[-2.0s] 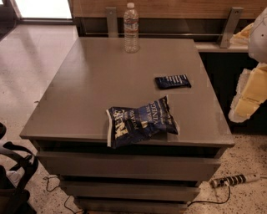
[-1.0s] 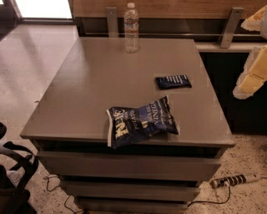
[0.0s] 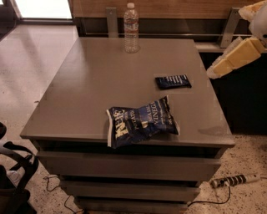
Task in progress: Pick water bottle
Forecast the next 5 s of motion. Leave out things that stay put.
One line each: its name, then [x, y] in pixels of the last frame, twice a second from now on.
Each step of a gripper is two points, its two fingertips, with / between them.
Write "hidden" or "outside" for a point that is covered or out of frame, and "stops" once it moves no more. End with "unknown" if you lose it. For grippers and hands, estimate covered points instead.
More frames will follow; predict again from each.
robot gripper: [211, 74]/[240, 12] [195, 61]/[230, 5] [186, 51]/[226, 0] [185, 45]/[223, 0] [177, 37]/[210, 0] [170, 31]/[202, 0] [161, 28]/[194, 0] [150, 26]/[185, 0] [142, 23]/[178, 0] [138, 25]/[173, 3] [134, 26]/[168, 7]

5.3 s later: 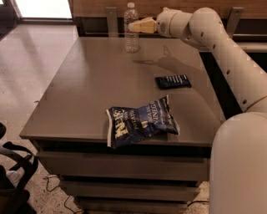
clear plastic water bottle: [131, 29] [131, 29] [131, 29] [131, 29] [131, 29] [131, 29] [130, 29] [129, 29] [128, 28] [130, 22] [130, 18]
robot gripper: [131, 27]/[165, 9] [126, 28]/[159, 11] [120, 29]/[152, 13] [119, 30]/[150, 13] [118, 28]/[144, 15] [122, 26]/[136, 18] [122, 25]/[132, 19] [122, 25]/[131, 20] [121, 23]/[130, 18] [122, 18]/[132, 11] [121, 15]/[131, 8]

